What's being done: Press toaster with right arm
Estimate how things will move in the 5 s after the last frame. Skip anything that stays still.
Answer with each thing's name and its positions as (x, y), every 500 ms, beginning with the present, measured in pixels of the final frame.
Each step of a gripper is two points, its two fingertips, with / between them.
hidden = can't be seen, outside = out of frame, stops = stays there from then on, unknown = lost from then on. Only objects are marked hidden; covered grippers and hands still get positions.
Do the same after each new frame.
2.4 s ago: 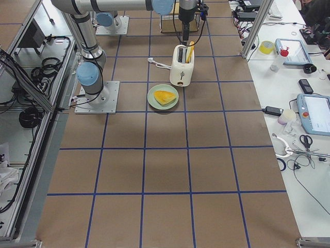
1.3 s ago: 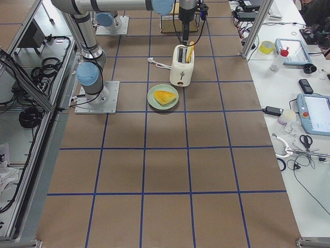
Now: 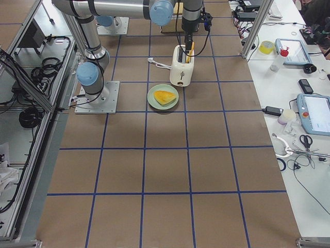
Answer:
black robot gripper: (188, 53)/(188, 52) (187, 58)/(188, 57) (187, 64)/(188, 63) (187, 68)/(188, 68) (186, 72)/(188, 72) (184, 75)/(186, 75) (183, 75)/(185, 75) (183, 76)/(185, 75) (183, 77)/(184, 76) stops

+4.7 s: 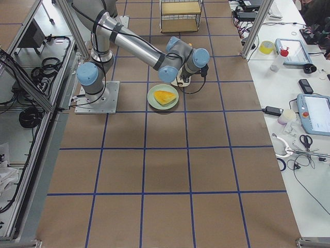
black robot gripper: (183, 78)/(184, 78) (182, 79)/(184, 79) (182, 80)/(183, 80) (181, 82)/(183, 81) (181, 80)/(182, 79) (184, 75)/(185, 74) (191, 69)/(192, 68) (191, 61)/(191, 59) (189, 52)/(190, 51) (187, 44)/(188, 42) (188, 43)/(189, 41)

